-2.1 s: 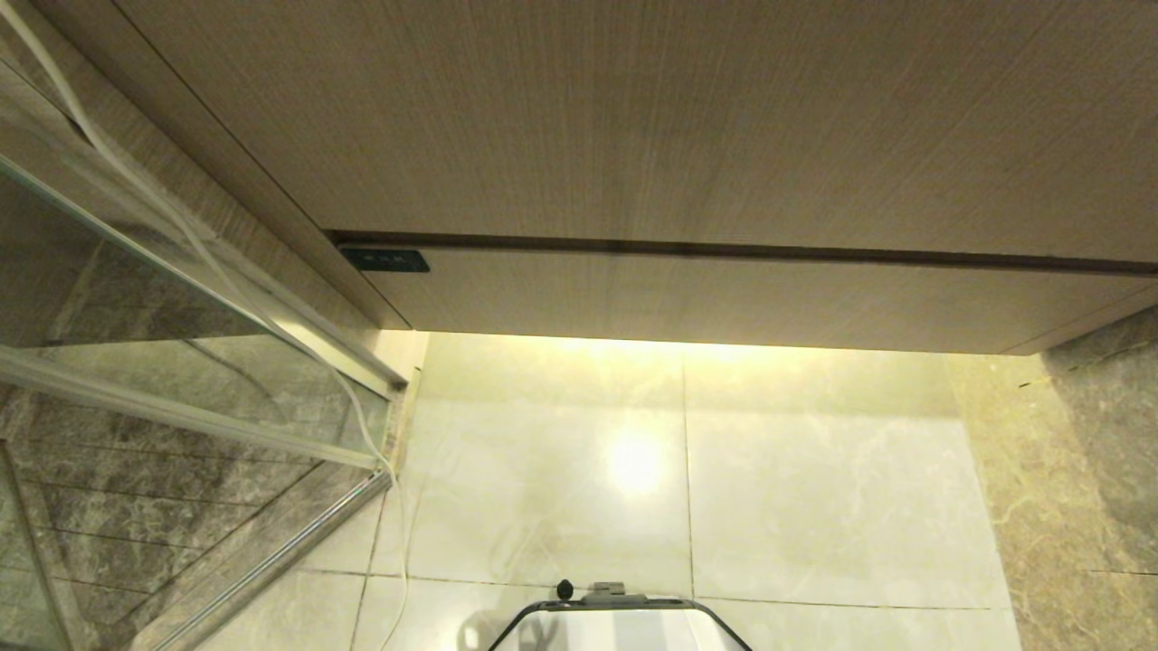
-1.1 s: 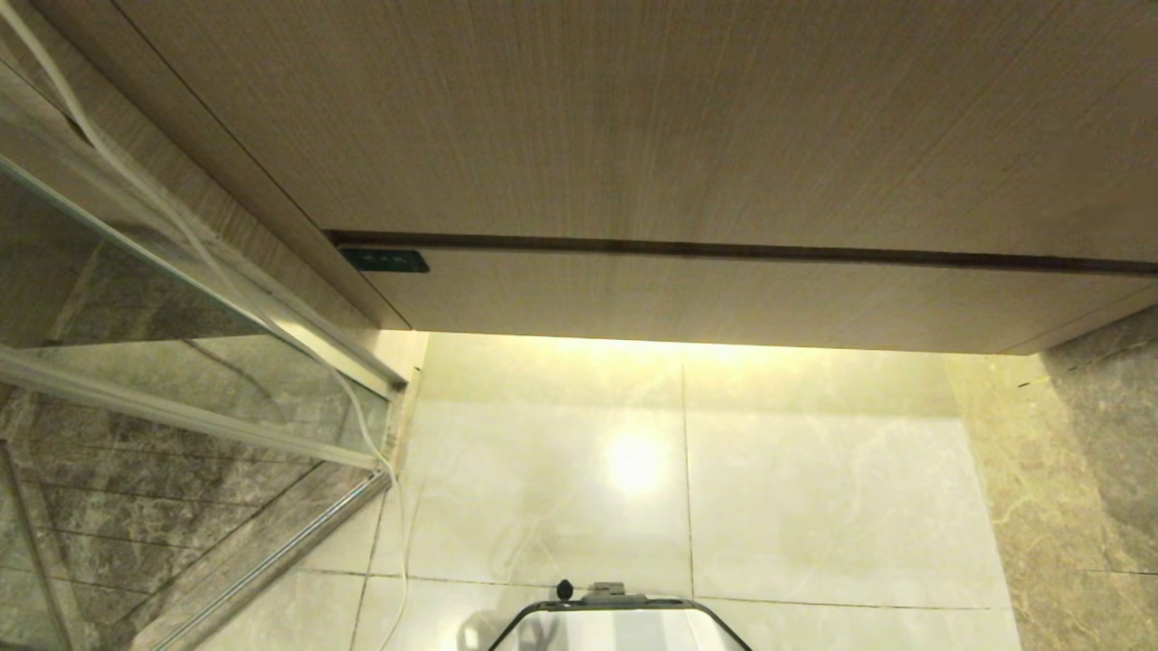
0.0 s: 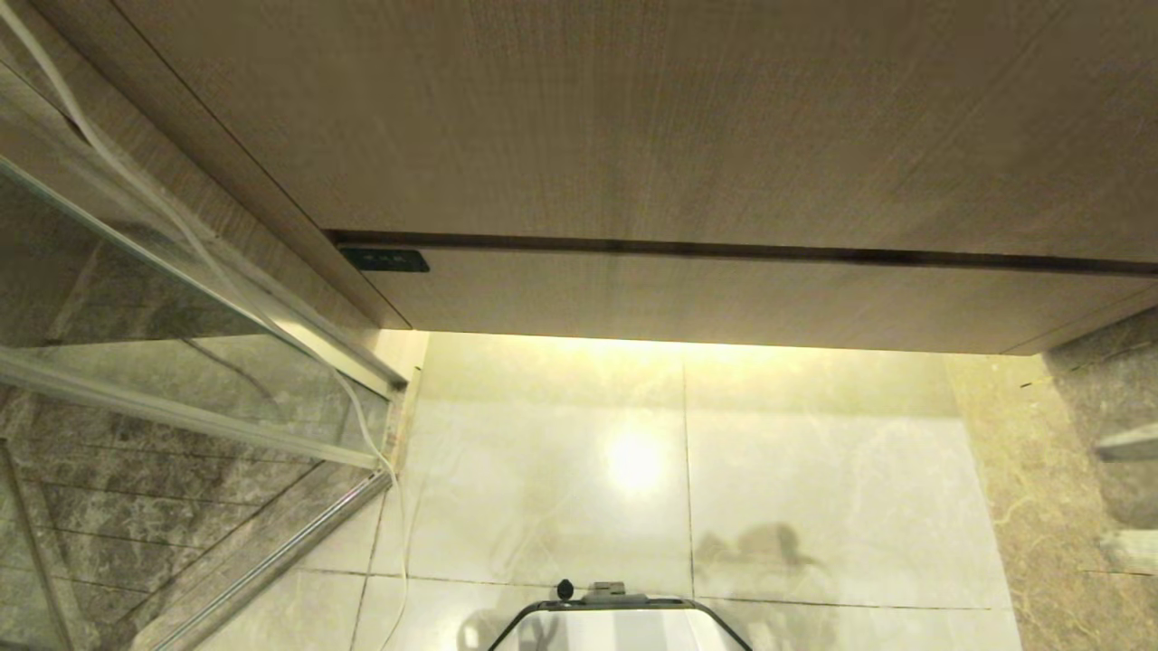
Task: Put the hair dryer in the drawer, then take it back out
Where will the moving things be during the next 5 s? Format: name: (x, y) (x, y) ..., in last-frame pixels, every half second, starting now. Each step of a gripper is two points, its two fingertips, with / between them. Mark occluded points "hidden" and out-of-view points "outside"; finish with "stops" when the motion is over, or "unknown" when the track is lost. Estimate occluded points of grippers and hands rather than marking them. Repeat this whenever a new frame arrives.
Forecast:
robot's right gripper: (1116, 558)/(1106, 457) (915, 454)/(932, 353) (812, 399)/(839, 302) (799, 365)/(825, 274) (785, 341)/(815, 255) (779, 337)/(808, 255) (788, 378)/(808, 298) (803, 385)/(821, 303) (799, 346)/(826, 260) (788, 331)/(817, 247) (776, 327)/(803, 248)

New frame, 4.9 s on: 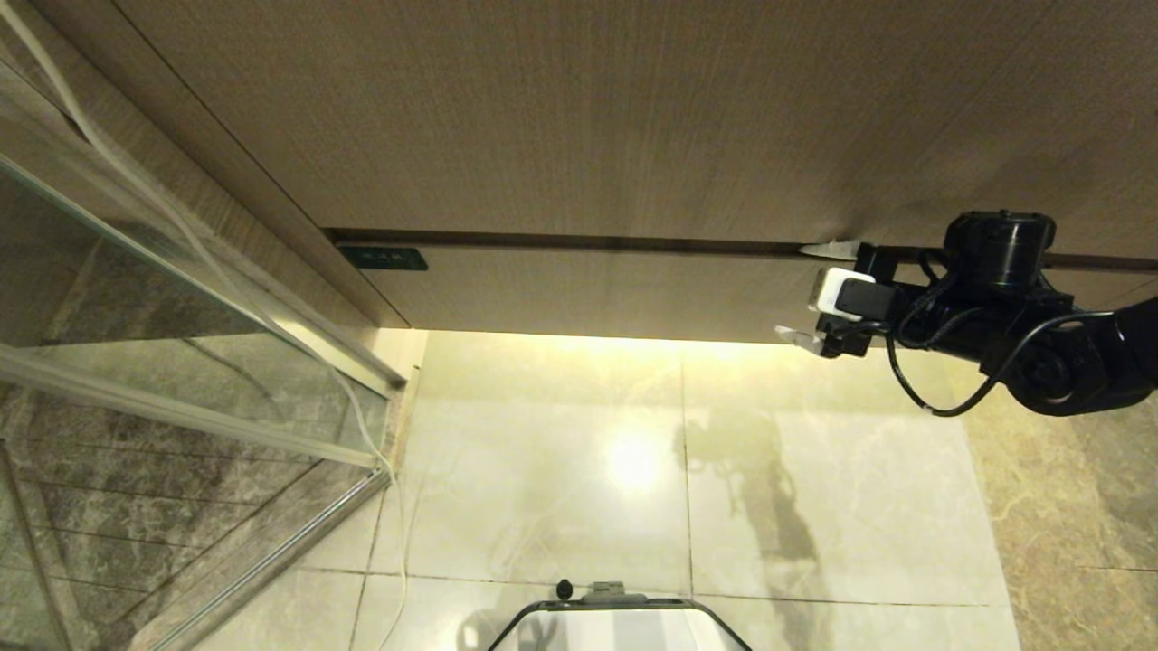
wooden drawer: (724, 297) (724, 302) (724, 326) (724, 344) (724, 362) (725, 376) (727, 390) (727, 410) (727, 430) (727, 438) (727, 439)
robot's right gripper: (778, 325)/(806, 245) (785, 364)/(808, 288) (825, 420)/(853, 347) (853, 458)/(879, 380) (919, 514)/(945, 422) (930, 469)/(985, 389) (1037, 429)/(1087, 392) outside outside outside outside

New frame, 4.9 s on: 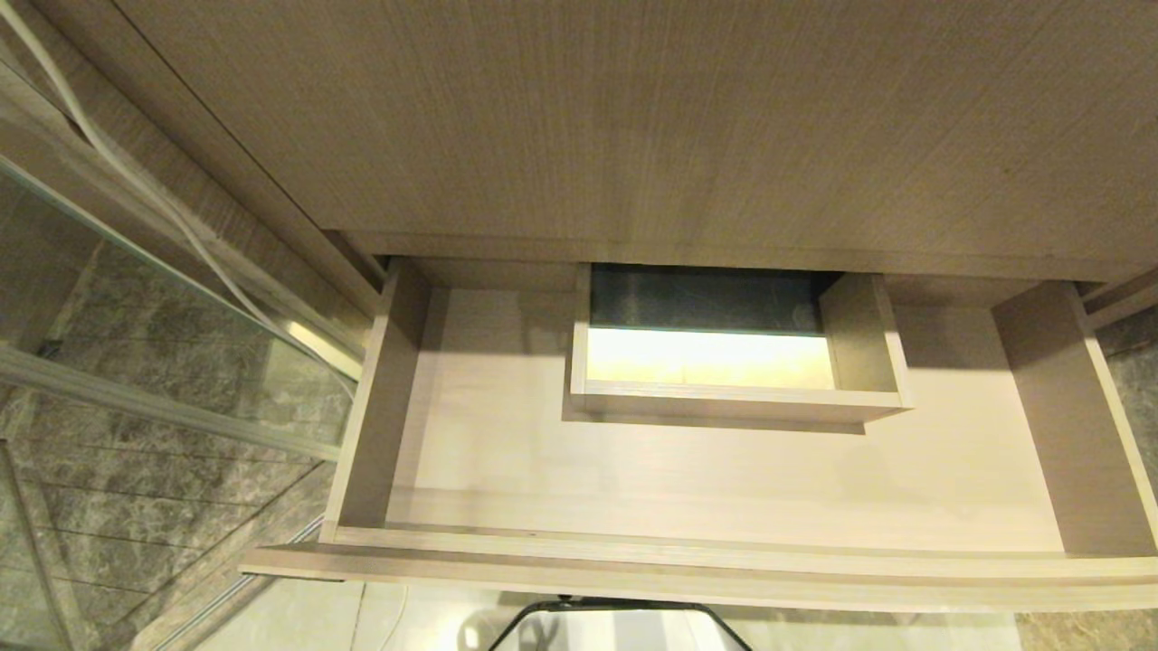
wooden drawer: (727, 439) (727, 439) (747, 449) (783, 468) (805, 481) (792, 473) (727, 452) (605, 445) (587, 445) (606, 446) (671, 454)

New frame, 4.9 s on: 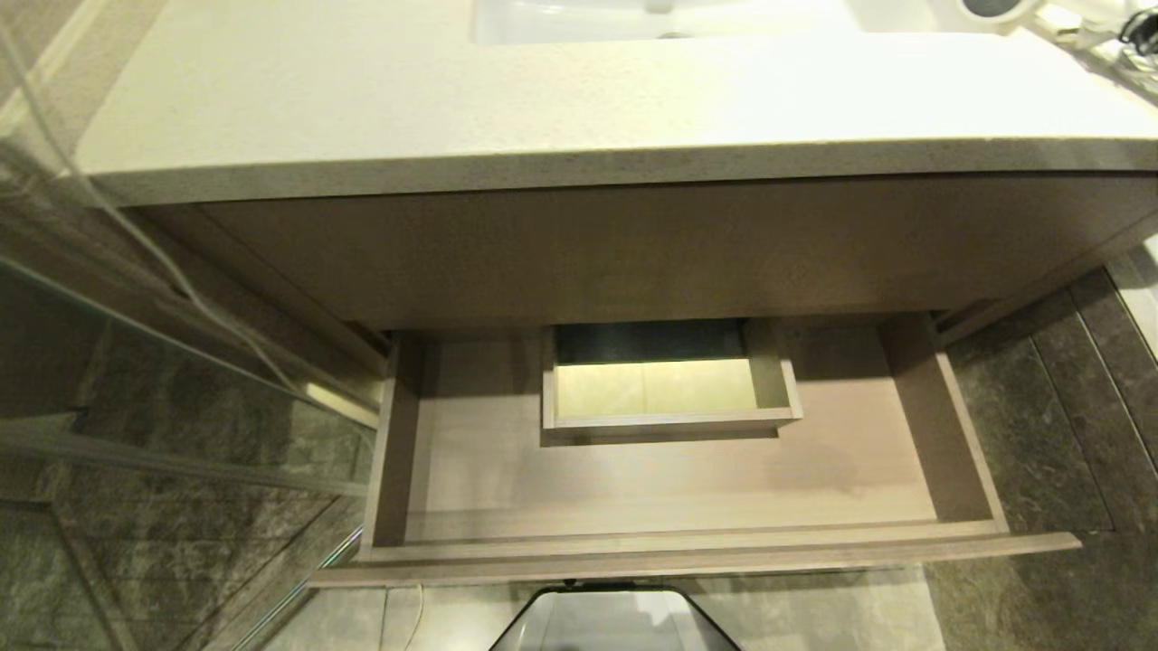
wooden drawer: (669, 454) (681, 456) (692, 459) (642, 454) (579, 447) (579, 447) (579, 455) (579, 460) (579, 462) (581, 479) (585, 506)
white hair dryer: (1068, 7) (1093, 15) (1119, 23) (1009, 14) (872, 0) (870, 2) (833, 26) (809, 52) (800, 66) (809, 95) (828, 138)

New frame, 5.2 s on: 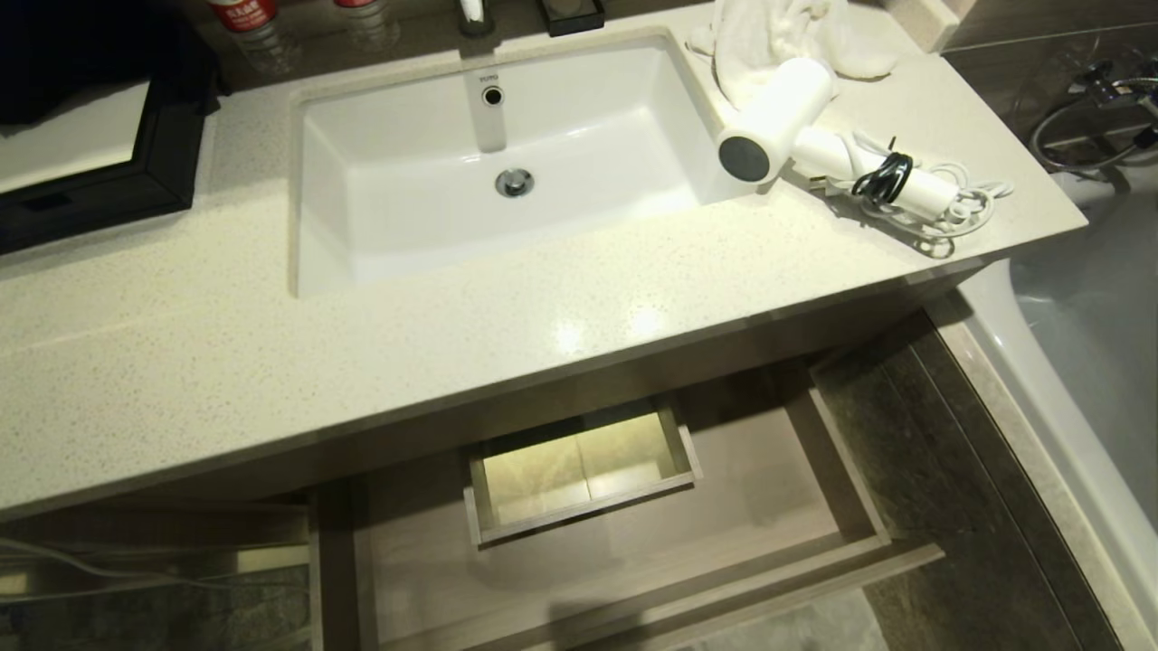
wooden drawer: (586, 517) (587, 555) (588, 584) stops
white hair dryer: (836, 156) (861, 213) (879, 260) stops
robot's right gripper: outside outside outside outside outside outside (1032, 381)/(1064, 293) (973, 347)/(1001, 252) (956, 371)/(977, 271) (913, 365)/(933, 271) (917, 339)/(927, 295)

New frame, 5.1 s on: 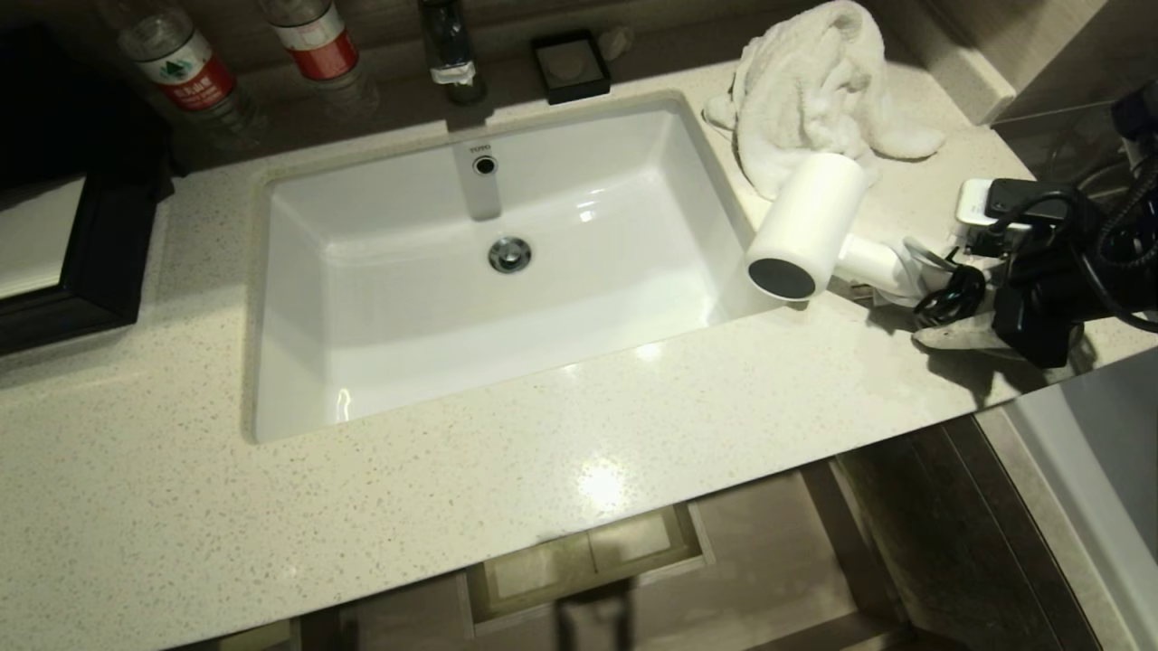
wooden drawer: (588, 588) (588, 588) (588, 578) (588, 555) (585, 523) (583, 490) (581, 469) (580, 448) (580, 431) stops
white hair dryer: (879, 260) (956, 257) (1036, 260) (1114, 271) (1129, 274) (1144, 277) (1146, 279) (1147, 282) (1146, 288) (1143, 301) (1140, 307)
robot's right gripper: (921, 339)/(931, 295) (984, 320)/(1007, 285) (1106, 415)/(1138, 373) outside outside outside outside outside outside outside outside

